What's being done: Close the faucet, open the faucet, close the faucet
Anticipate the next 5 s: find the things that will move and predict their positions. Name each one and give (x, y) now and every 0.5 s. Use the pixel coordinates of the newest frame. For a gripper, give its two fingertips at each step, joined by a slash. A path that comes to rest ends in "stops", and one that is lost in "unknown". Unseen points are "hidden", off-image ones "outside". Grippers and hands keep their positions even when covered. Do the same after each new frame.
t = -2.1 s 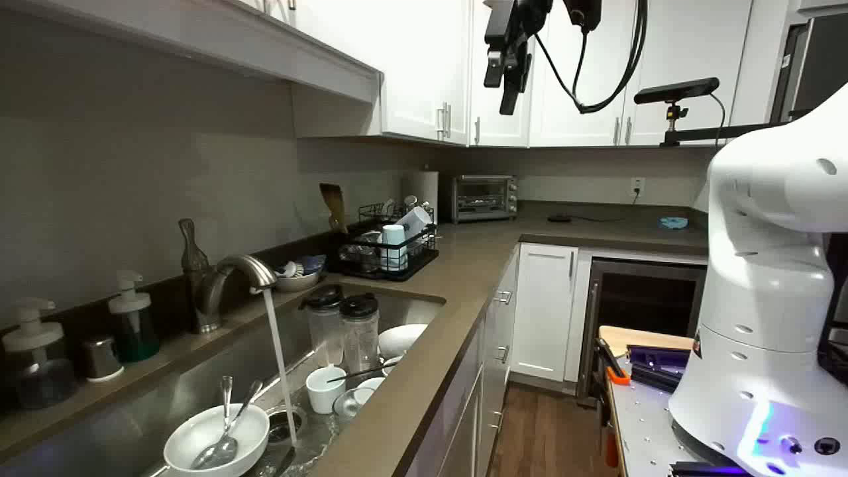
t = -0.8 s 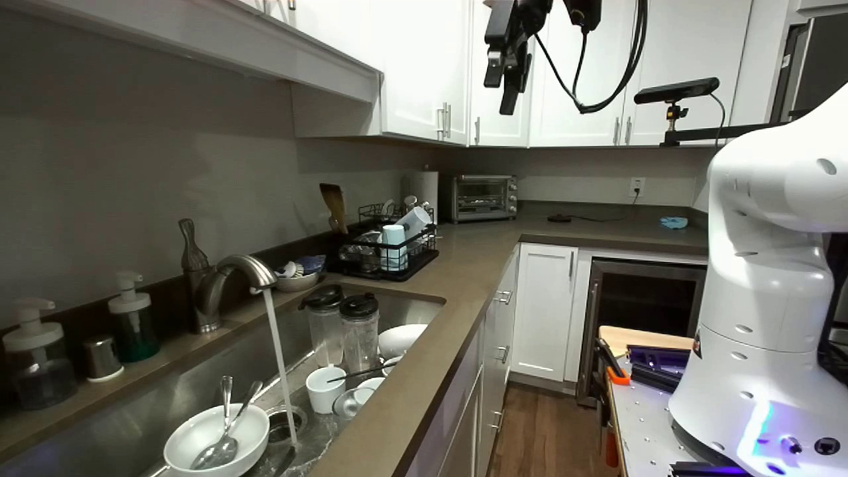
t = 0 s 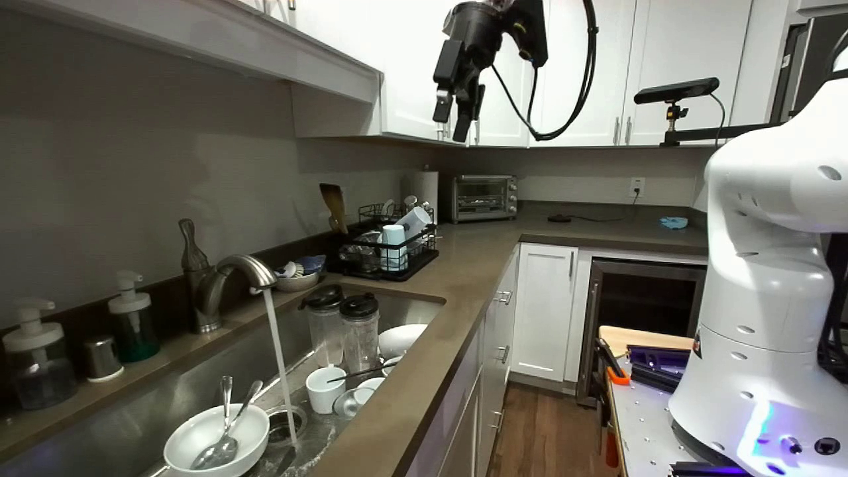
gripper: (458, 142)/(440, 125) (406, 177)/(384, 165) (365, 197)/(340, 187) (339, 209)/(309, 204) (316, 211)/(285, 210) (290, 213)/(256, 216) (253, 218)/(222, 222) (222, 203)/(208, 204) (197, 196)/(197, 196) (186, 195)/(185, 195) (176, 191)/(176, 191)

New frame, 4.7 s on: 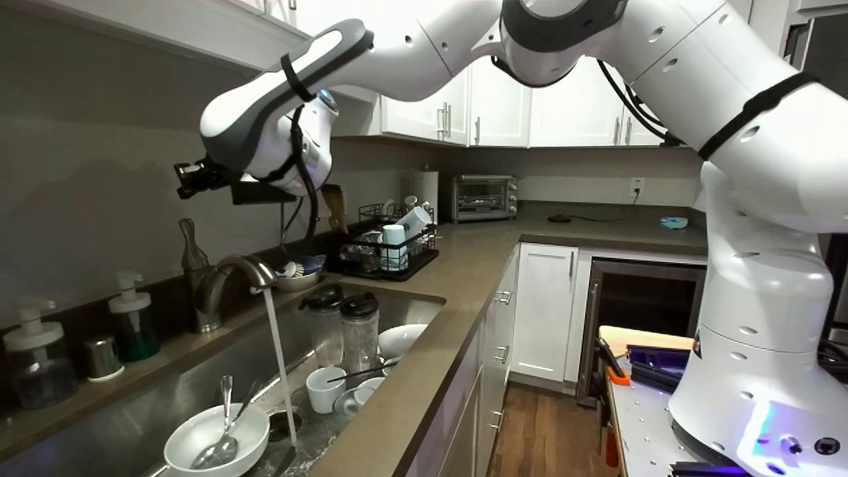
gripper: (182, 194)/(182, 194) (175, 193)/(174, 193) (175, 198)/(174, 198) (176, 206)/(176, 206) (175, 217)/(175, 217) (177, 221)/(177, 221) (178, 221)/(177, 221) (183, 221)/(183, 222) (200, 228)/(200, 228) (237, 254)/(237, 254) (232, 220)/(232, 220)

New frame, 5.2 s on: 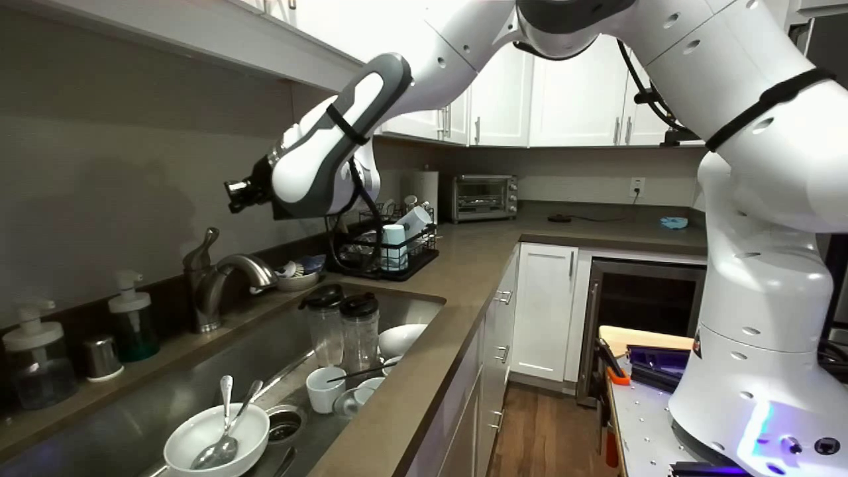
gripper: (233, 209)/(233, 209) (239, 208)/(239, 208) (243, 209)/(243, 209) (234, 226)/(233, 226) (220, 227)/(219, 227) (221, 228)/(220, 228) (222, 234)/(222, 234) (215, 241)/(215, 241) stops

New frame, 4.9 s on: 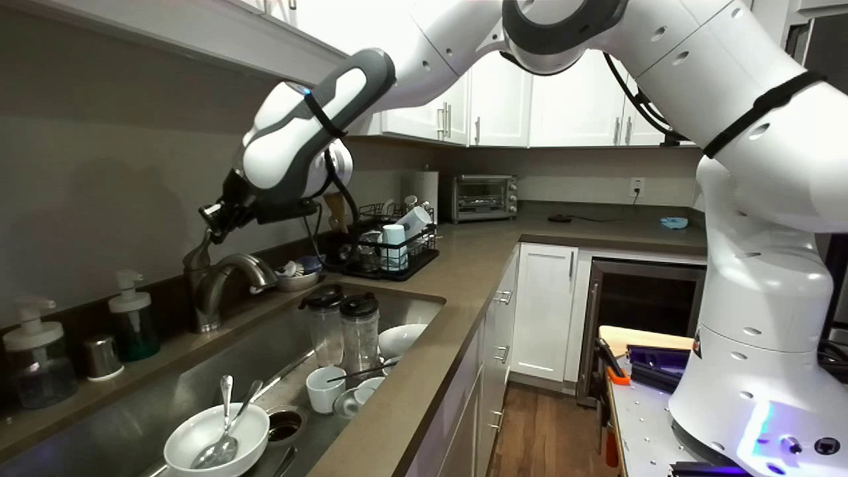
gripper: (216, 241)/(216, 241) (214, 238)/(214, 238) (205, 234)/(204, 234) (186, 215)/(185, 215) (190, 226)/(190, 226) (199, 229)/(199, 229) (205, 243)/(204, 243) stops

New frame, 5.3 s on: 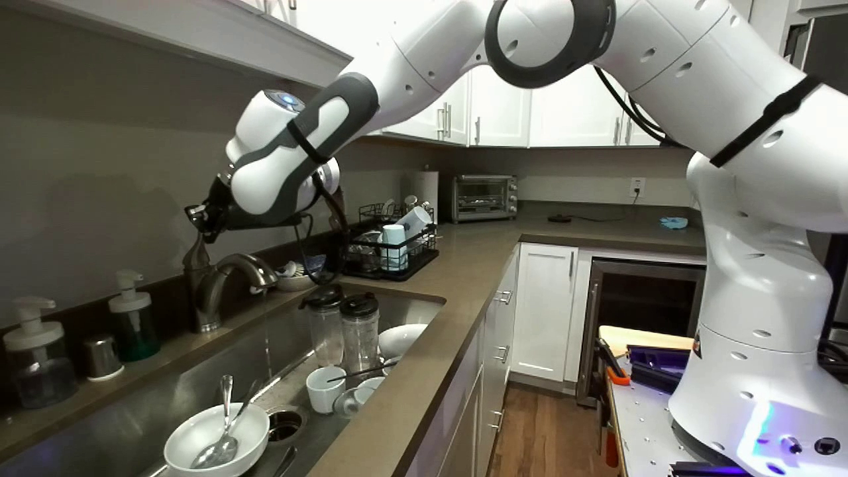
gripper: (209, 240)/(208, 240) (209, 239)/(209, 240) (219, 214)/(219, 214) (217, 201)/(217, 201) (216, 208)/(216, 208) (218, 221)/(217, 221) (221, 224)/(220, 225) (217, 226)/(216, 226) (216, 233)/(215, 233) (210, 226)/(210, 226) (204, 220)/(204, 220)

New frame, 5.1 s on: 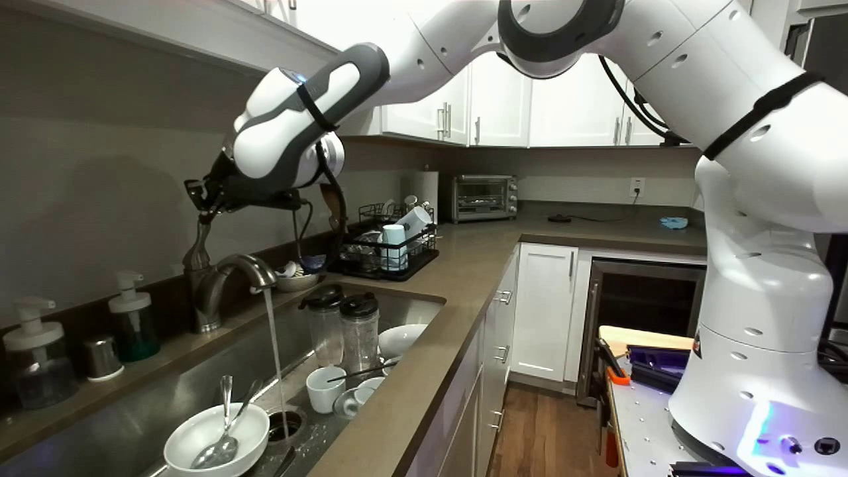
gripper: (204, 221)/(204, 221) (203, 223)/(203, 223) (205, 222)/(204, 222) (201, 220)/(201, 220) (200, 219)/(200, 219) (196, 217)/(195, 217) (195, 217)/(195, 217) (199, 215)/(198, 215) (219, 225)/(218, 225) (240, 214)/(239, 214) (241, 214)/(241, 214)

